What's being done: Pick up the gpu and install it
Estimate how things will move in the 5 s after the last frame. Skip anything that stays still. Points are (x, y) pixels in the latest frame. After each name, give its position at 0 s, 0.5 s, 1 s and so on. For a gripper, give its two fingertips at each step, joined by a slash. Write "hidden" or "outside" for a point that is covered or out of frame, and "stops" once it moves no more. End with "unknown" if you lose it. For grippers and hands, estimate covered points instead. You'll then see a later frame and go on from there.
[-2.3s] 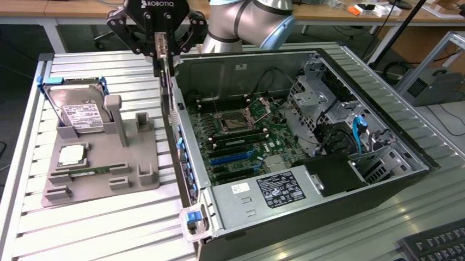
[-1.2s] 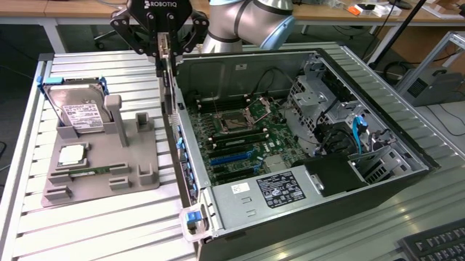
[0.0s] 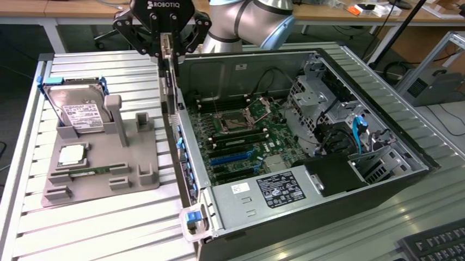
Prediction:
graphics card: (169, 74) (170, 74) (171, 74) (171, 74) (172, 74) (173, 74) (174, 74) (175, 74) stops
black Robotiq gripper: (162, 75)/(176, 75) (163, 75)/(177, 75) (163, 75)/(177, 75) (164, 75)/(178, 75) (165, 75)/(179, 75) (166, 75)/(179, 75) (167, 75)/(181, 75) (168, 75)/(182, 75) stops

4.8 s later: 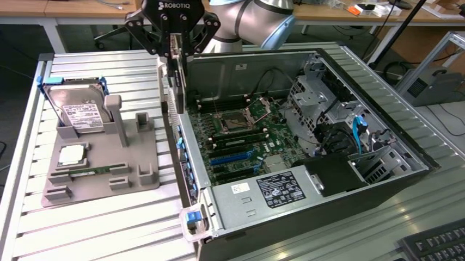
graphics card: (178, 74) (180, 74) (181, 74) (182, 75) (182, 75) (183, 75) (184, 75) (185, 75) stops
black Robotiq gripper: (171, 75)/(185, 75) (172, 75)/(186, 75) (173, 76)/(187, 75) (174, 76)/(187, 75) (174, 76)/(188, 75) (175, 76)/(189, 75) (176, 76)/(190, 75) (177, 76)/(191, 75) stops

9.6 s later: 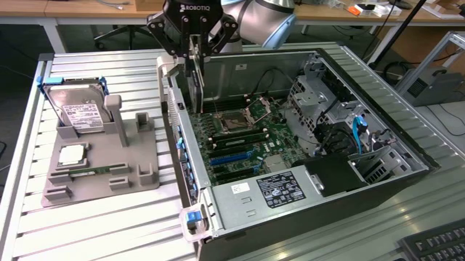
graphics card: (197, 75) (197, 75) (198, 75) (199, 75) (202, 76) (203, 76) (204, 76) (205, 76) (207, 76) (210, 77) (211, 77)
black Robotiq gripper: (188, 76)/(202, 75) (189, 76)/(202, 75) (189, 76)/(203, 75) (191, 77)/(204, 76) (194, 77)/(207, 76) (195, 77)/(208, 76) (196, 77)/(209, 76) (197, 77)/(210, 76) (199, 77)/(212, 76) (202, 78)/(215, 77) (203, 78)/(216, 77)

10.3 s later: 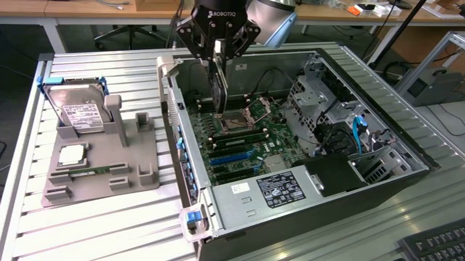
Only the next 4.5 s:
graphics card: (219, 78) (220, 78) (223, 78) (225, 78) (226, 78) (227, 78) stops
black Robotiq gripper: (211, 78)/(225, 77) (212, 78)/(226, 77) (215, 78)/(228, 77) (217, 78)/(230, 78) (218, 78)/(231, 78) (219, 78)/(232, 78) stops

